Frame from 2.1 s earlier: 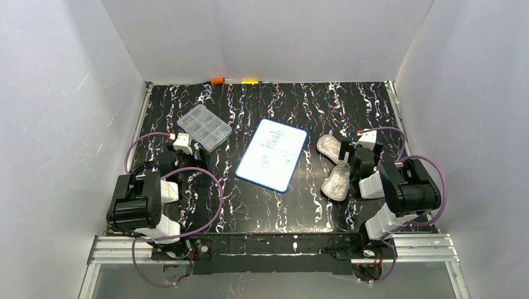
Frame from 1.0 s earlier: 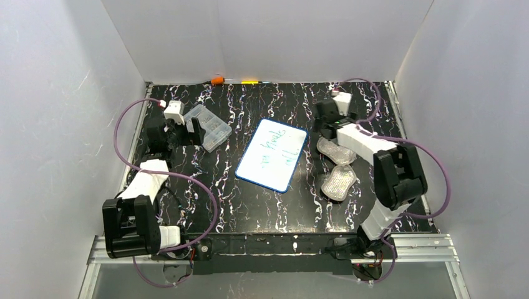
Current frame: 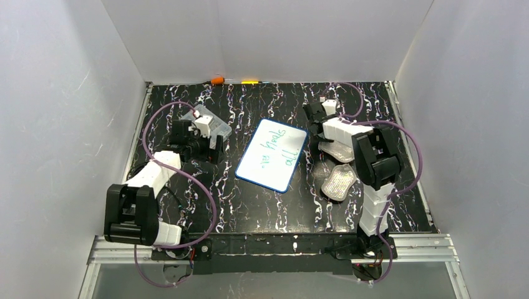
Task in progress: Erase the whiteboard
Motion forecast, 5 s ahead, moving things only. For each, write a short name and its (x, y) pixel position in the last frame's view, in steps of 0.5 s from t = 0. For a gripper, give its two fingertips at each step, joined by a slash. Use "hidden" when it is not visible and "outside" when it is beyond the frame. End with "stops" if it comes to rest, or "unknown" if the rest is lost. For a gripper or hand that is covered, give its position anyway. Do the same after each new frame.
blue-framed whiteboard: (271, 155) (271, 155) (272, 155) (272, 158) (272, 163) (271, 164) (268, 165) (267, 164) stops
silver sponge pad 1: (338, 150) (329, 141) (318, 130) (319, 139) (324, 157) (313, 158) (294, 155) (264, 165) (274, 161) (264, 166) (265, 165)
robot's left gripper: (207, 153)/(226, 157) (219, 150)/(237, 156) (224, 162)/(238, 175) (224, 153)/(238, 168) (219, 159)/(232, 171) (219, 168)/(232, 175) (222, 163)/(232, 168) (223, 161)/(226, 163) (224, 158)/(227, 160) (226, 158)/(227, 159) (222, 166)/(226, 168)
robot's right gripper: (323, 137)/(331, 138) (314, 142)/(314, 142) (299, 113)/(299, 113) (308, 131)/(308, 131) (310, 152)/(310, 152) (293, 146)/(293, 146) (278, 148)/(278, 148) (246, 161)/(246, 161) (261, 155)/(261, 155) (246, 169)/(246, 169) (263, 154)/(263, 154)

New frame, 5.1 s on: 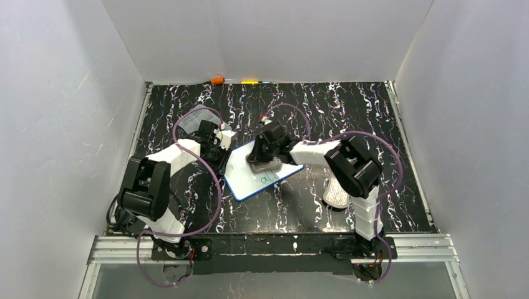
blue-framed whiteboard: (264, 164) (264, 168) (264, 172) (264, 177) (262, 177) (263, 178) (265, 181) stops
silver sponge pad 1: (265, 165) (271, 169) (283, 170) (295, 171) (269, 169) (257, 170) (258, 171) (262, 169) (292, 176) (319, 176) (311, 180)
robot's right gripper: (249, 159)/(249, 159) (272, 130)/(272, 130) (273, 162)/(273, 162) (280, 161)/(280, 161) (259, 157)/(259, 157) (263, 164)/(263, 164) (230, 171)/(230, 171) (249, 162)/(249, 162) (290, 164)/(290, 164) (301, 166)/(301, 166) (293, 172)/(294, 172)

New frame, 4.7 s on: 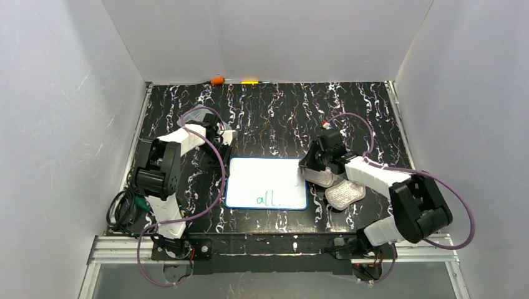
silver sponge pad 1: (318, 176) (302, 178) (282, 168) (304, 188) (315, 199) (314, 190) (293, 183) (311, 169) (293, 179) (292, 186) (288, 195)
silver sponge pad 2: (345, 194) (345, 194) (345, 194) (347, 195) (356, 197) stops
robot's right gripper: (301, 164)/(301, 164) (289, 170)/(289, 170) (262, 155)/(263, 155) (293, 183)/(293, 183) (295, 188)/(295, 188) (297, 176)/(298, 176) (277, 173)/(277, 173) (297, 153)/(297, 153) (284, 174)/(284, 174) (268, 171)/(268, 171) (281, 194)/(281, 194)

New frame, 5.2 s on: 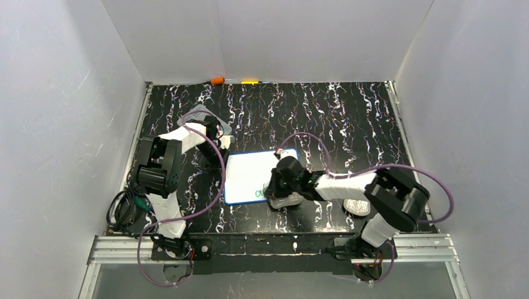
silver sponge pad 1: (285, 199) (281, 198) (285, 194) (270, 191) (278, 189) (293, 187) (303, 194) (290, 200) (287, 195) (317, 187) (327, 178)
robot's right gripper: (266, 194)/(266, 194) (258, 195)/(258, 195) (268, 187)/(268, 187) (269, 186)/(269, 186) (255, 184)/(255, 184) (293, 179)/(293, 179) (258, 189)/(258, 189) (283, 196)/(283, 196) (252, 196)/(252, 196) (297, 181)/(298, 181) (312, 168)/(312, 168)

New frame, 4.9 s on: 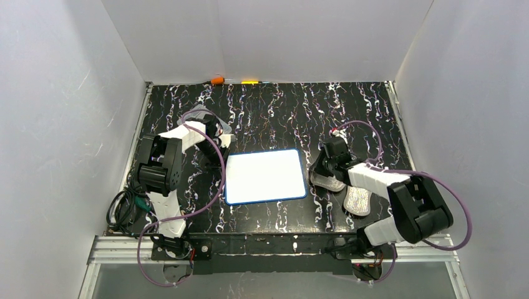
blue-framed whiteboard: (264, 177) (264, 177) (264, 177) (265, 179) (265, 181) (264, 185) (262, 188) (262, 188) (262, 188) (263, 189) (266, 190)
silver sponge pad 1: (327, 181) (321, 161) (315, 161) (317, 164) (320, 169) stops
robot's left gripper: (225, 180)/(225, 180) (223, 169)/(226, 170) (228, 193)/(233, 200) (239, 201)/(241, 210) (232, 190)/(235, 198) (218, 177)/(221, 184) (229, 166)/(234, 172) (225, 183)/(229, 188) (230, 186)/(231, 187) (233, 186)/(233, 187) (238, 185)/(238, 185)
robot's right gripper: (312, 168)/(312, 168) (305, 145)/(308, 146) (284, 140)/(300, 144) (256, 139)/(271, 138) (261, 155)/(275, 155) (267, 173)/(281, 174) (274, 183)/(290, 185) (276, 183)/(294, 185) (272, 181)/(289, 184) (275, 182)/(291, 187) (281, 182)/(296, 188)

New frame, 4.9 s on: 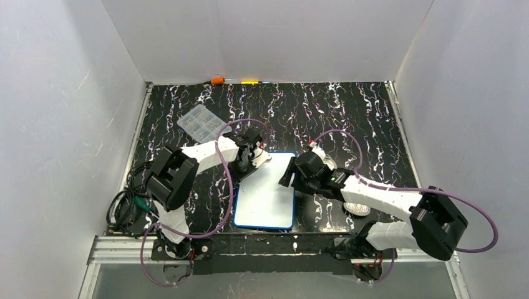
blue-framed whiteboard: (265, 190) (274, 191) (281, 192) (288, 197) (288, 195) (281, 188) (271, 174) (269, 168) (265, 165) (256, 184) (258, 185)
robot's left gripper: (237, 185)/(237, 186) (246, 183)/(247, 183) (253, 181)/(254, 182) (262, 181)/(262, 181) (262, 181)/(262, 181) (255, 179)/(255, 179) (246, 158)/(256, 165) (233, 157)/(244, 161) (198, 130)/(211, 128) (189, 130)/(201, 127) (190, 133)/(202, 130)
robot's right gripper: (279, 181)/(295, 187) (288, 184)/(304, 190) (295, 186)/(311, 193) (304, 189)/(322, 197) (301, 188)/(316, 197) (300, 187)/(307, 190) (282, 151)/(283, 151) (272, 150)/(272, 150) (255, 157)/(256, 156) (240, 183)/(240, 183) (234, 201)/(238, 194)

